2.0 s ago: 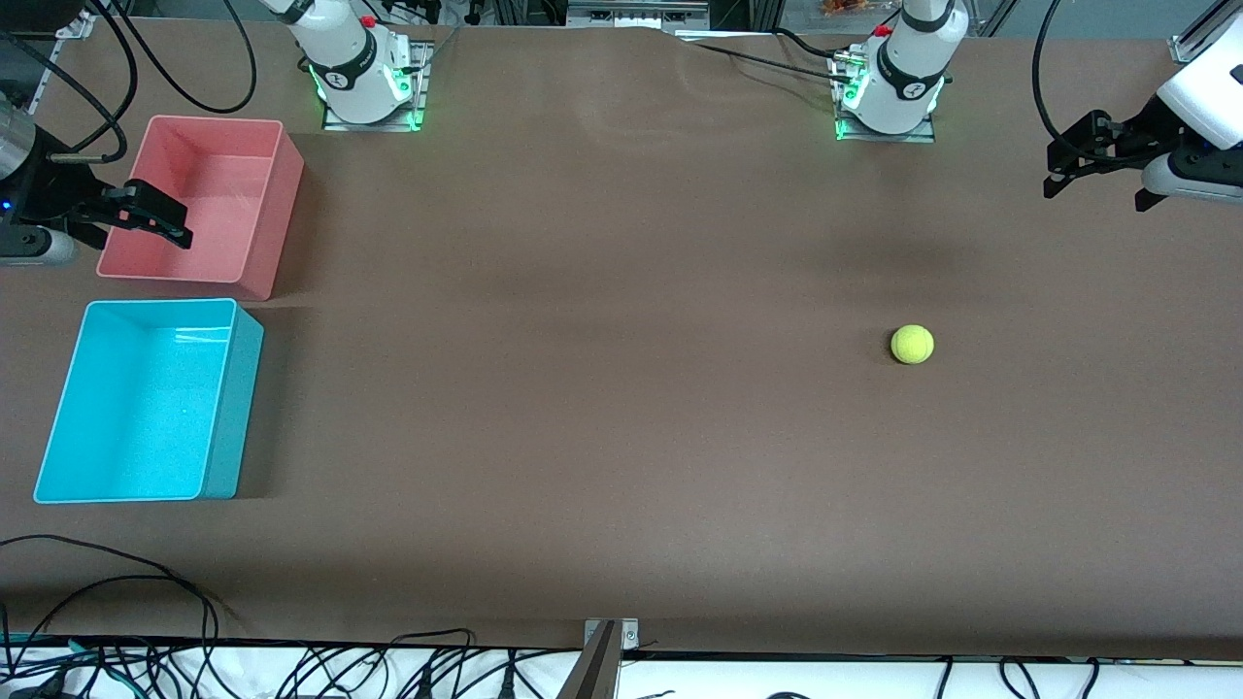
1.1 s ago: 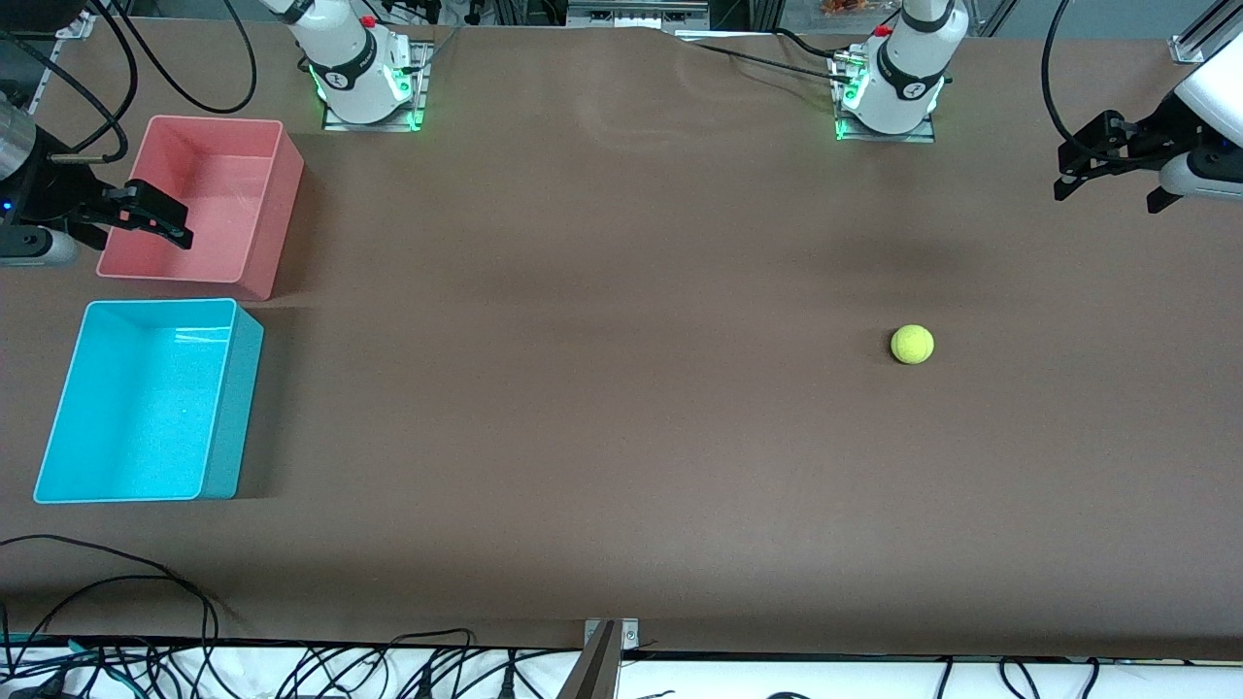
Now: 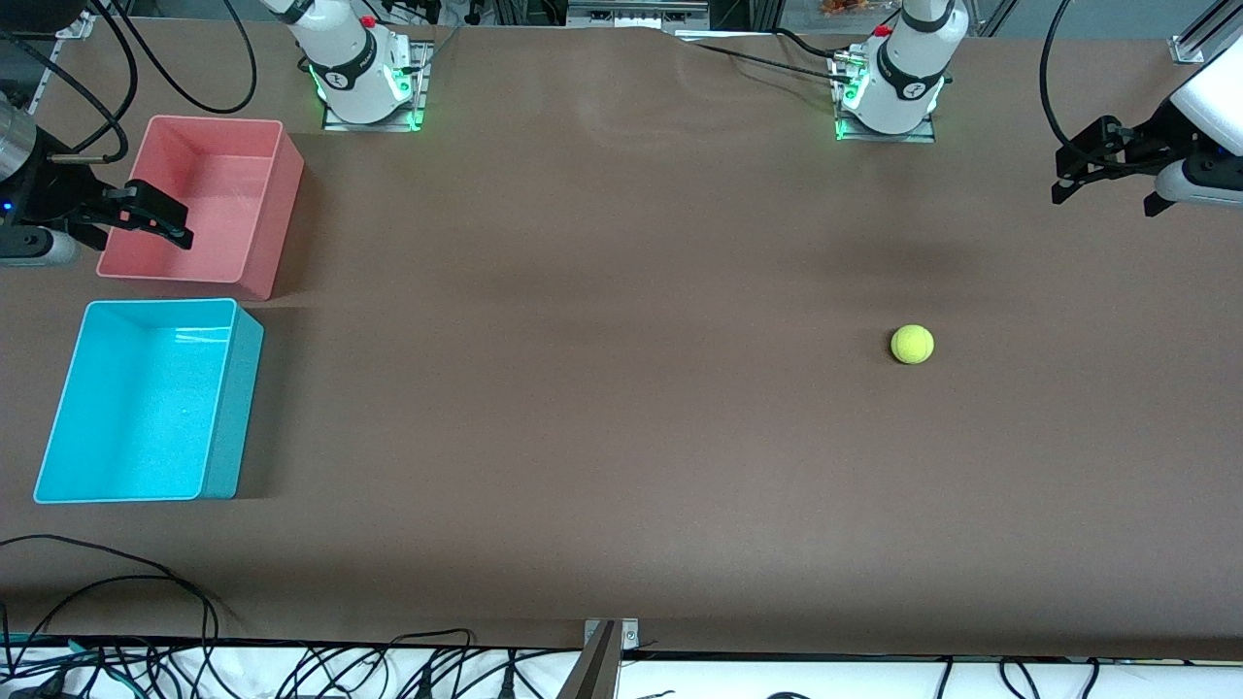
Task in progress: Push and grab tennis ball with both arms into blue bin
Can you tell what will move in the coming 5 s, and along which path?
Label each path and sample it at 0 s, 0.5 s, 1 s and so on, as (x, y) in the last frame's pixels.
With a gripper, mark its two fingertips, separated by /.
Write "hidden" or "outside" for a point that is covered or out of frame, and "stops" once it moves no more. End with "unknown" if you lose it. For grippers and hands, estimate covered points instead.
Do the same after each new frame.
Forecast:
robot's left gripper: (1058, 195)/(1142, 206) (1060, 197)/(1137, 208) (1084, 208)/(1095, 210) (1090, 209)/(1091, 209) (1094, 209)/(1094, 209) (1095, 208)/(1096, 209) (1086, 216)/(1087, 217) (1082, 240)/(1082, 240) (1033, 284)/(1034, 285) (995, 294)/(995, 295) (975, 322)/(975, 323)

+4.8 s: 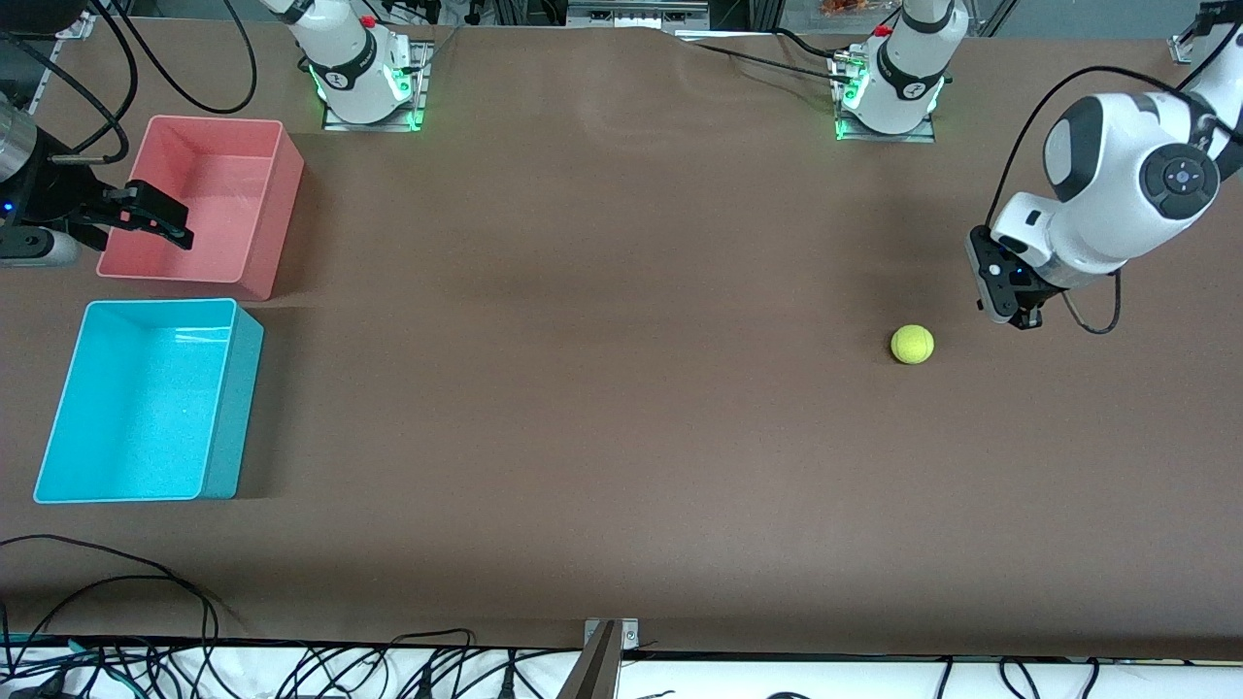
yellow tennis ball: (913, 344) (913, 344) (913, 344) (913, 344) (893, 342) (790, 347) (670, 352) (562, 353) (476, 353) (410, 351) (371, 351)
robot's left gripper: (980, 312)/(980, 313) (965, 335)/(965, 336) (952, 352)/(952, 352) (945, 353)/(945, 353) (905, 359)/(906, 360) (809, 348)/(809, 348) (814, 350)/(814, 351) (824, 351)/(825, 352) (931, 307)/(931, 307) (953, 280)/(954, 280) (1038, 216)/(1039, 217)
robot's right gripper: (108, 243)/(186, 242) (108, 243)/(186, 242) (108, 243)/(186, 242) (107, 243)/(185, 242) (107, 243)/(185, 242) (107, 243)/(185, 242) (129, 245)/(205, 242) (195, 274)/(264, 267) (276, 312)/(337, 302) (335, 337)/(391, 325) (338, 350)/(392, 335)

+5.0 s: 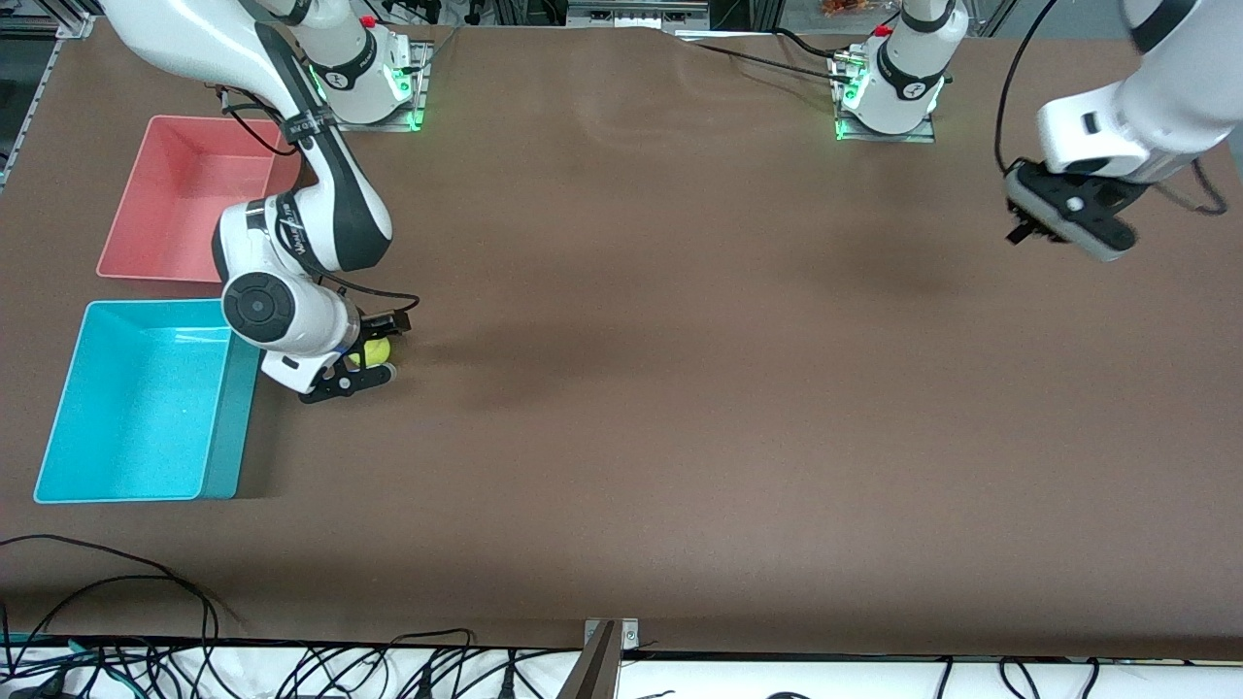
yellow tennis ball: (371, 351) hidden hidden hidden hidden (289, 322) (230, 317) (193, 325) (210, 335) (221, 335) (225, 334)
robot's left gripper: (1035, 219)/(1036, 220) (1065, 180)/(1066, 181) (1057, 166)/(1108, 175) (1050, 157)/(1132, 164) (1060, 149)/(1144, 155) (1064, 156)/(1149, 162) (1022, 219)/(1099, 217) (1032, 221)/(1110, 218) (1038, 219)/(1117, 221) stops
robot's right gripper: (339, 349)/(392, 335) (325, 361)/(376, 343) (295, 360)/(346, 342) (290, 348)/(340, 330) (291, 347)/(326, 334) (257, 341)/(297, 327) (173, 326)/(209, 309) (182, 339)/(214, 322) (177, 343)/(221, 319) (148, 335)/(196, 310) (137, 318)/(198, 296)

